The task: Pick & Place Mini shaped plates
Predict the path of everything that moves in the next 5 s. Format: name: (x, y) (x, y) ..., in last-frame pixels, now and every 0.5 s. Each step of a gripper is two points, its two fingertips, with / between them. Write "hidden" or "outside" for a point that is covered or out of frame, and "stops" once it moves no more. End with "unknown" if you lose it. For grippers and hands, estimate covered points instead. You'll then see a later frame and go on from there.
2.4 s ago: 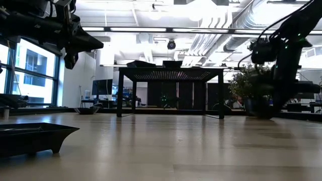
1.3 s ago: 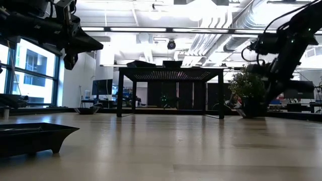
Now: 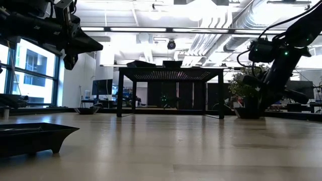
black hexagonal dish: (249, 113) (254, 91) (259, 68) (222, 84) (170, 106) (130, 114) (124, 115) (124, 115) (124, 115) (130, 58) (135, 45)
robot's left gripper: (102, 47)/(102, 47) (102, 47)/(102, 47) (102, 47)/(102, 47) (101, 51)/(101, 50) (99, 55)/(99, 55) (89, 63)/(89, 63) (98, 79)/(98, 79) (112, 101)/(114, 98) (109, 115)/(110, 114) (116, 60)/(116, 60) (125, 39)/(125, 39)
robot's right gripper: (259, 112)/(260, 112) (265, 107)/(265, 107) (271, 66)/(271, 66) (249, 72)/(249, 72) (178, 104)/(178, 104) (139, 86)/(143, 89) (185, 70)/(185, 71) (215, 55)/(215, 55) stops

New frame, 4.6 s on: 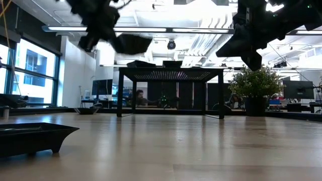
black hexagonal dish: (131, 44) (136, 45) (137, 56) (137, 64) stops
black hexagonal dish: hidden hidden hidden hidden hidden hidden hidden hidden hidden (255, 63) (142, 89)
robot's left gripper: (118, 48)/(118, 48) (127, 45)/(127, 45) (129, 60)/(130, 60) (127, 59)/(130, 55) (126, 34)/(126, 33) (120, 18)/(120, 18) (111, 32)/(111, 31) (110, 33)/(110, 33) (107, 34)/(107, 34) (93, 31)/(93, 31) (86, 35)/(86, 35)
robot's right gripper: (216, 55)/(216, 55) (216, 56)/(216, 56) (216, 56)/(216, 56) (216, 56)/(216, 57) (219, 56)/(219, 56) (317, 60)/(313, 63) outside outside outside (264, 56)/(264, 56) (152, 94)/(152, 94)

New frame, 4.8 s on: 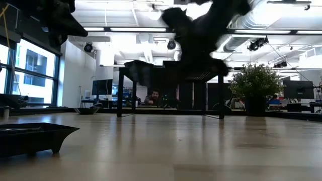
black hexagonal dish: (156, 77) (120, 107) (123, 114) (123, 114) (123, 114) (132, 68) (138, 48) (139, 53) (140, 58) (139, 64) (139, 64)
robot's left gripper: (87, 35)/(87, 35) (84, 42)/(84, 42) (90, 69)/(90, 69) (105, 96)/(108, 93) (111, 114)/(115, 112) (117, 93)/(117, 93) (130, 26)/(130, 26) (127, 51)/(127, 51) (132, 60)/(132, 60) (130, 63)/(133, 60) (129, 37)/(130, 36)
robot's right gripper: (179, 80)/(179, 80) (138, 106)/(139, 106) (143, 83)/(148, 87) (173, 51)/(173, 51) (186, 48)/(186, 48) (186, 48)/(186, 48) (186, 48)/(186, 49) (186, 48)/(186, 49) (186, 49)/(186, 49) (186, 49)/(186, 49) (191, 42)/(191, 42)

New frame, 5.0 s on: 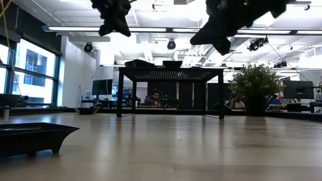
black square footed dish: (29, 139) (29, 139) (29, 139) (33, 128) (71, 72) (159, 31) (169, 49) (171, 55) (174, 61) stops
robot's left gripper: (129, 37)/(130, 36) (93, 28)/(93, 28) (9, 84)/(11, 77) outside (59, 58)/(59, 57) (154, 36)/(154, 36) (163, 53)/(163, 53) (165, 60)/(165, 60) (165, 61)/(168, 58) (154, 50)/(158, 46) (111, 49)/(111, 49)
robot's right gripper: (191, 42)/(191, 42) (211, 43)/(211, 43) (216, 39)/(216, 39) (218, 42)/(218, 42) (218, 43)/(218, 43) (215, 44)/(215, 44) (214, 44)/(214, 44) (214, 44)/(214, 44) stops

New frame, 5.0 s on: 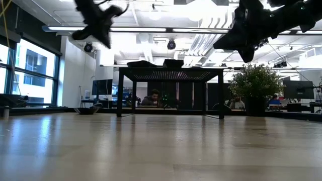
black boat-shaped dish: (87, 111) (87, 111) (87, 111) (88, 110) (92, 108) (97, 85) (109, 48) (130, 28) (144, 18) (152, 11) (165, 16)
robot's left gripper: (111, 49)/(111, 49) (92, 86)/(94, 85) (80, 99)/(91, 98) (78, 112)/(87, 110) (84, 111)/(85, 111) (92, 87)/(92, 87) (101, 48)/(101, 48) (132, 33)/(132, 33) (145, 21)/(145, 21) (145, 20)/(145, 20) (146, 15)/(150, 8)
robot's right gripper: (213, 47)/(213, 47) (213, 47)/(213, 47) (213, 47)/(213, 47) (213, 46)/(213, 46) (213, 46)/(213, 46) (213, 46)/(213, 46) (215, 41)/(215, 41) (201, 13)/(201, 14) (170, 8)/(174, 17) (164, 11)/(166, 15) (172, 10)/(172, 10)

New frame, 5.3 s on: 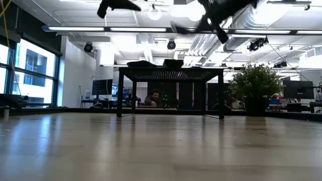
black boat-shaped dish: (185, 29) (189, 44) (194, 59) (196, 68) stops
robot's left gripper: (141, 11)/(147, 2) (145, 3)/(145, 3) (146, 7)/(146, 7) (135, 26)/(135, 26) (132, 21)/(132, 21) (128, 34)/(128, 34) (132, 27)/(132, 27) (125, 32)/(125, 32) (89, 38)/(89, 38) (88, 53)/(88, 53) (90, 64)/(90, 64)
robot's right gripper: (189, 32)/(189, 32) (202, 65)/(202, 65) (203, 67)/(203, 68) (201, 56)/(205, 60) (185, 27)/(185, 27) (207, 18)/(207, 19) (231, 22)/(231, 22) (249, 28)/(249, 28) (248, 31)/(248, 31) (244, 51)/(245, 52) (244, 53)/(244, 54)

